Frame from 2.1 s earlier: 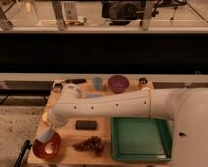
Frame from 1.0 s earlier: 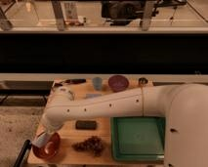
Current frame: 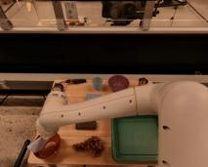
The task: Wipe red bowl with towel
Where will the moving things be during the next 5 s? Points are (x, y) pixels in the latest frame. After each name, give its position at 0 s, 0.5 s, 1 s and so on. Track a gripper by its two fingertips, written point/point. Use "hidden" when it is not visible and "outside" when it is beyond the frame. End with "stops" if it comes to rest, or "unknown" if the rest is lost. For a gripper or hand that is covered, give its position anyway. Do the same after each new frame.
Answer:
light grey towel: (37, 144) (39, 145) (38, 149) (40, 152) (41, 153) (45, 153) (49, 151) (50, 145) (48, 142) (42, 141) (38, 145)
robot's right gripper: (42, 136)/(40, 134) (44, 136)/(42, 134) (42, 140)/(40, 139) (40, 146)/(38, 145) (43, 149)/(42, 148) (48, 149)/(47, 148) (53, 145)/(52, 144) (54, 138)/(53, 136) (49, 132)/(47, 131) (41, 132)/(39, 131) (33, 138)/(31, 137)

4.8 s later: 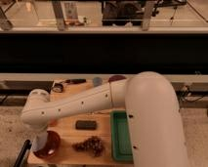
light grey towel: (40, 141) (36, 150) (39, 156) (48, 153) (52, 148) (51, 141) (46, 137) (41, 142) (39, 149) (43, 152) (49, 150)
robot's right gripper: (36, 134)/(34, 133) (29, 144)/(27, 143) (33, 150)/(31, 148) (50, 147)/(48, 146) (54, 142)/(52, 140) (52, 132)/(50, 131) (43, 131)/(41, 130) (36, 134)/(34, 133) (32, 146)/(30, 145) (43, 148)/(41, 146) (51, 146)/(50, 144)

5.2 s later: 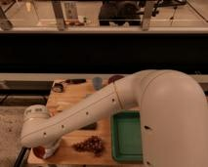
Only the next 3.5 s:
light grey towel: (51, 148) (52, 143) (49, 139) (43, 138) (39, 142) (40, 147) (42, 148) (42, 148)
robot's right gripper: (53, 144)/(51, 143) (54, 136)/(53, 135) (48, 131)/(46, 130) (38, 132)/(36, 131) (34, 138)/(32, 137) (38, 141)/(36, 140) (41, 141)/(36, 138) (47, 146)/(29, 134)

